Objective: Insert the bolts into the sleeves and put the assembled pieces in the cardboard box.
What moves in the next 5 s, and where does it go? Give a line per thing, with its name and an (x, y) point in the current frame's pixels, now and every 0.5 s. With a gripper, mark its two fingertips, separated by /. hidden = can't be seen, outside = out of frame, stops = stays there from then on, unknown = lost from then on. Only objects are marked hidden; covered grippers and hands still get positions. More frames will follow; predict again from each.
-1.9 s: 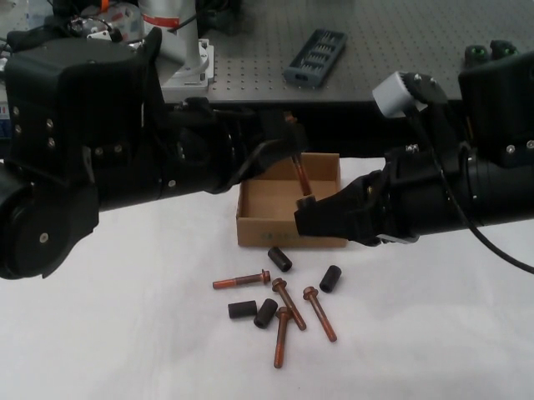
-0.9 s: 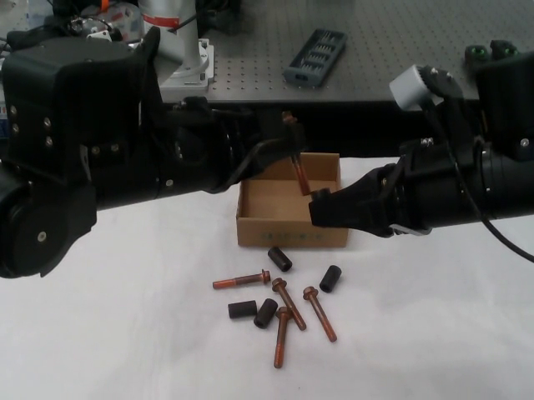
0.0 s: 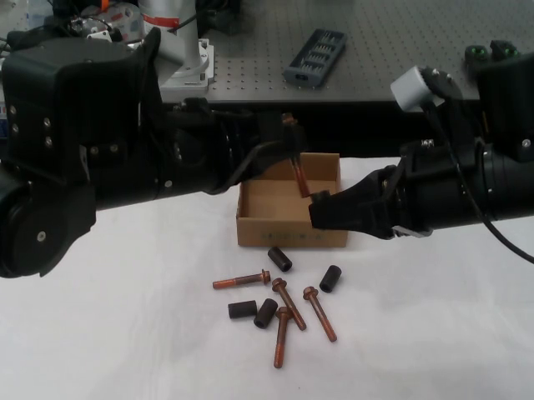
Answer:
copper bolt: (296, 156) (288, 152) (292, 153) (295, 152) (299, 151) (300, 155) (301, 161) (303, 174) (313, 219) (324, 216) (329, 204)
black sleeve: (324, 210) (320, 222) (317, 216) (314, 210) (312, 204) (311, 204) (310, 205) (310, 206) (310, 206) (320, 203) (326, 191)
left gripper: (302, 139)/(296, 131) (295, 136)/(289, 127) (299, 138)/(293, 129) (302, 136)/(296, 128) (305, 134)/(300, 128) (307, 139)/(302, 132) (309, 145)/(304, 138) (315, 150)/(308, 143) (334, 152)/(320, 146) (286, 162)/(274, 156) (238, 192)/(228, 185)
right gripper: (311, 217)/(315, 208) (308, 230)/(312, 219) (305, 224)/(309, 214) (302, 218)/(306, 208) (299, 212)/(303, 203) (298, 212)/(302, 202) (298, 213)/(302, 203) (297, 213)/(301, 204) (297, 213)/(301, 204) (308, 210)/(312, 201) (315, 198)/(319, 189)

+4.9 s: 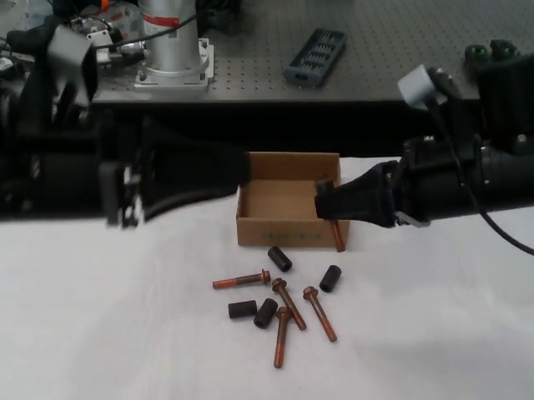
copper bolt: (332, 214) (316, 163) (303, 172) (303, 194) (273, 224) stops
black sleeve: (329, 200) (315, 153) (302, 163) (300, 185) (270, 218) stops
cardboard box: (292, 201) (292, 201) (296, 201) (303, 200) stops
left gripper: (249, 170)/(238, 163) (195, 280)/(190, 273) (179, 316)/(176, 309) (175, 319)/(173, 313) (175, 319)/(173, 313) (145, 315)/(143, 310) (127, 354)/(124, 348) (127, 367)/(124, 361) (126, 358)/(124, 353) (126, 336)/(122, 331) (125, 321)/(122, 316)
right gripper: (317, 208)/(321, 198) (305, 157)/(309, 151) (293, 170)/(297, 160) (292, 196)/(296, 182) (286, 164)/(300, 138) (341, 157)/(349, 144) (461, 290)/(461, 278) (484, 345)/(503, 334) (465, 336)/(478, 324) (418, 284)/(409, 271) (365, 251)/(344, 234)

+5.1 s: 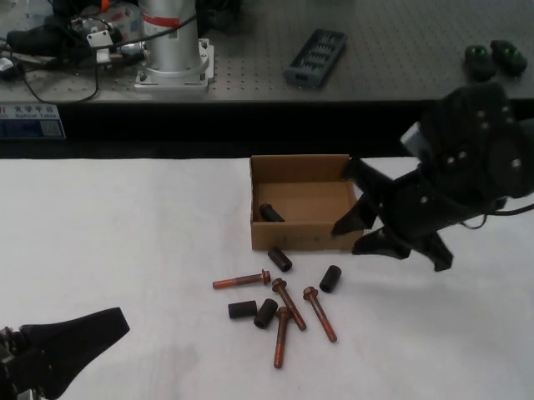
black sleeve: (330, 279) (330, 279) (327, 279) (325, 267) (329, 252) (358, 248) (379, 246) (373, 247) (368, 251) (365, 255) (363, 256)
left gripper: (125, 321)/(122, 316) (122, 306)/(118, 302) (122, 305)/(118, 301) (122, 305)/(118, 301) (124, 305)/(119, 300) (132, 304)/(120, 298) (151, 307)/(134, 296) (203, 291)/(192, 269) (239, 281)/(234, 254) (247, 293)/(246, 266) (248, 292)/(247, 265)
right gripper: (353, 249)/(333, 232) (344, 283)/(325, 261) (330, 290)/(312, 270) (323, 282)/(308, 265) (326, 265)/(316, 254) (350, 262)/(349, 251) (367, 259)/(373, 249) (363, 263)/(368, 253) (360, 268)/(363, 258) (357, 272)/(360, 262) (356, 274)/(359, 264)

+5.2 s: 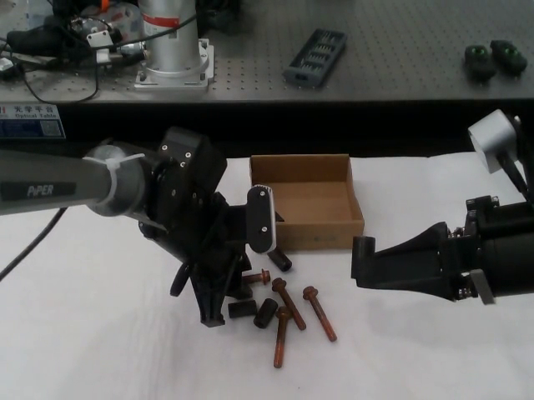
black sleeve: (363, 257) (363, 258) (364, 255) (335, 237) (285, 209) (274, 202) (263, 178) (259, 172) (256, 158) (253, 158) (260, 155)
copper bolt: (242, 281) (242, 282) (218, 191) (212, 136) (217, 107) (237, 92) (249, 95) (250, 89) (245, 82) (258, 78) (263, 83)
left gripper: (249, 295)/(249, 267) (252, 287)/(251, 277) (233, 188)/(230, 180) (226, 129)/(221, 123) (225, 97)/(220, 93) (246, 82)/(242, 78) (259, 85)/(255, 81) (260, 79)/(256, 75) (254, 71)/(250, 68) (267, 66)/(263, 63) (272, 72)/(268, 69)
right gripper: (355, 275)/(359, 265) (355, 276)/(359, 266) (357, 276)/(360, 266) (328, 258)/(331, 247) (279, 226)/(281, 216) (269, 218)/(270, 208) (257, 194)/(260, 185) (253, 189)/(256, 180) (250, 175)/(253, 167) (247, 176)/(250, 167) (253, 173)/(256, 164)

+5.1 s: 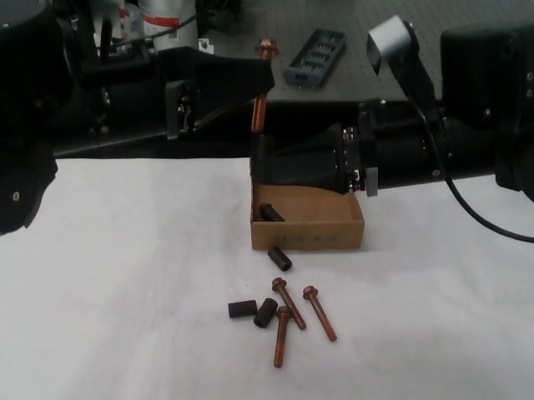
black sleeve: (262, 154) (261, 155) (261, 156) (260, 157) (271, 134) (279, 121) (280, 121) (302, 132) (313, 147) (306, 162) (300, 176)
copper bolt: (263, 85) (265, 90) (266, 96) (268, 101) (274, 95) (279, 111) (278, 130) (300, 144) (311, 158) (305, 172) (299, 185)
left gripper: (272, 73)/(268, 71) (274, 80)/(270, 77) (276, 87)/(272, 83) (278, 93)/(274, 89) (281, 87)/(277, 84) (283, 84)/(278, 81) (274, 76)/(269, 73) (208, 78)/(203, 72) (137, 124)/(131, 117) (85, 194)/(80, 188) (33, 264)/(30, 259)
right gripper: (255, 172)/(257, 163) (254, 172)/(256, 164) (253, 173)/(256, 164) (253, 173)/(255, 165) (262, 151)/(265, 144) (271, 139)/(274, 131) (272, 138)/(276, 131) (294, 147)/(297, 140) (305, 160)/(309, 152) (298, 172)/(303, 163) (292, 184)/(297, 174)

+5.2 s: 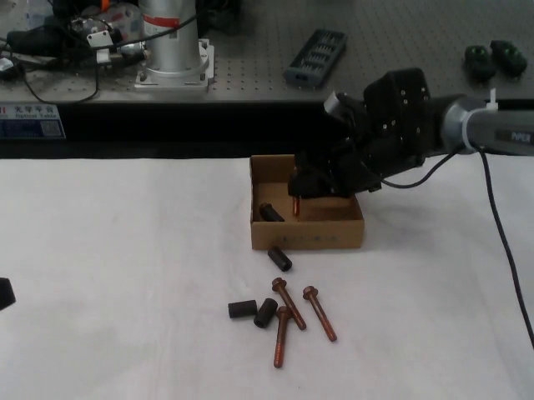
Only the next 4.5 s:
black sleeve: (297, 182) (287, 191) (276, 199) (272, 202) stops
copper bolt: (296, 191) (287, 197) (278, 204) (275, 207) stops
left gripper: (12, 292)/(9, 288) (24, 284)/(21, 280) (35, 277)/(32, 272) (64, 281)/(61, 276) (106, 313)/(103, 308) stops
right gripper: (290, 188)/(295, 178) (327, 199)/(331, 189) (365, 210)/(367, 201) (441, 271)/(445, 263) (469, 308)/(493, 296) (399, 296)/(404, 273) (344, 285)/(330, 260) (321, 299)/(296, 281) (315, 316)/(287, 302) (312, 317)/(284, 307)

